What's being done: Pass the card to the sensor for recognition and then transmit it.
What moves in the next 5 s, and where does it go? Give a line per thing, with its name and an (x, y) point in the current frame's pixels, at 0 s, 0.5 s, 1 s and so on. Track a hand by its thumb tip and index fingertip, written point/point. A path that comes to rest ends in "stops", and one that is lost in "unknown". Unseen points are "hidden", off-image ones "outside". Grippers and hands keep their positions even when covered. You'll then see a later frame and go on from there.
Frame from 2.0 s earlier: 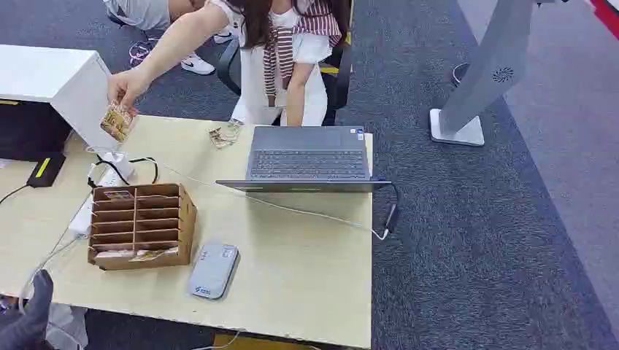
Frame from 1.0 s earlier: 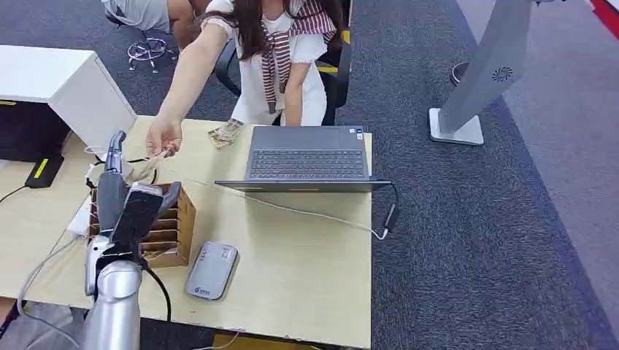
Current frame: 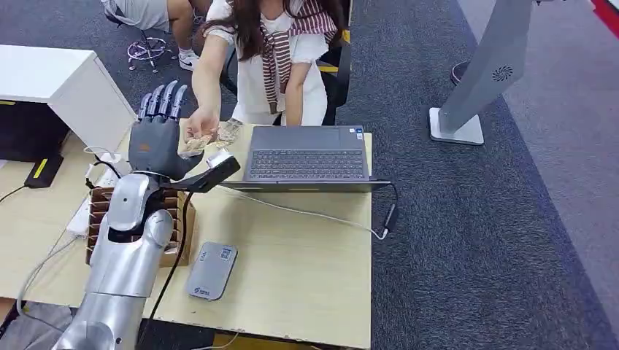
yellow picture card: (195, 144) (196, 131) (201, 126) (192, 174) (197, 233) (201, 248) (203, 258) (195, 237) (173, 179) (151, 122) (161, 114)
five-fingered robot hand: (201, 153)/(185, 86) (196, 137)/(197, 123) (202, 132)/(200, 122) (191, 178)/(192, 169) (196, 237)/(196, 227) (200, 254)/(200, 244) (206, 264)/(207, 254) (201, 243)/(199, 233) (178, 185)/(175, 174) (155, 127)/(150, 116) (156, 133)/(142, 109)
human hand: (195, 134)/(209, 137) (192, 129)/(207, 132) (196, 130)/(211, 143) (202, 115)/(200, 125) (208, 129)/(216, 127) (209, 129)/(216, 127) (209, 129)/(217, 127) (204, 123)/(211, 126) (188, 110)/(197, 123) (172, 97)/(183, 120) (173, 102)/(180, 121)

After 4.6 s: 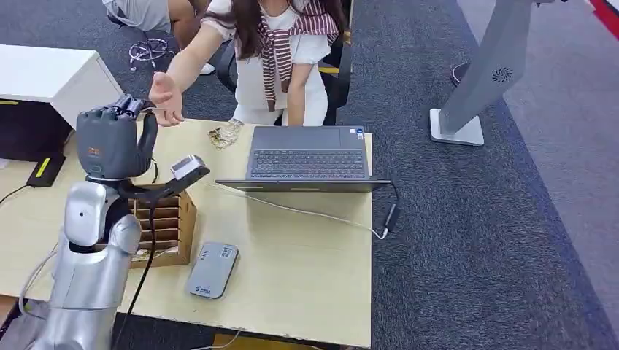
yellow picture card: (147, 110) (165, 115) (182, 119) (193, 125) (198, 131) stops
five-fingered robot hand: (150, 115)/(145, 104) (157, 138)/(141, 110) (164, 161)/(137, 115) (166, 200)/(142, 145) (164, 250)/(152, 192) (162, 278)/(157, 219) (157, 271)/(148, 215) (152, 271)/(140, 215) (155, 274)/(144, 218) (153, 265)/(146, 234) (146, 255)/(142, 237)
human hand: (168, 95)/(180, 120) (174, 104)/(180, 121) (180, 112)/(181, 123) (198, 118)/(199, 125) (224, 122)/(229, 127) (239, 125)/(246, 128) stops

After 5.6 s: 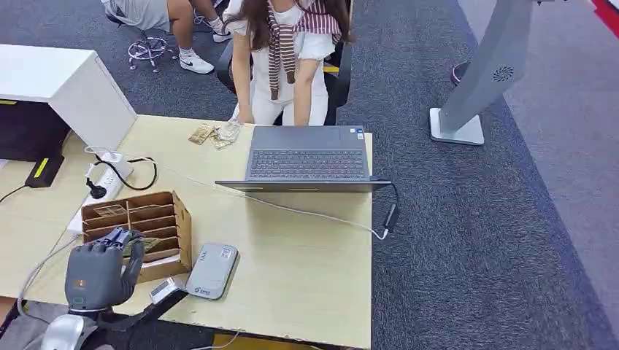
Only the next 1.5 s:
yellow-green picture card: (141, 246) (146, 188) (150, 131) (153, 97)
five-fingered robot hand: (138, 244)/(136, 235) (144, 186)/(142, 177) (149, 128)/(148, 119) (153, 94)/(151, 84)
human hand: (237, 124)/(245, 128) (206, 113)/(206, 116) (176, 101)/(168, 105) (158, 95)/(145, 99)

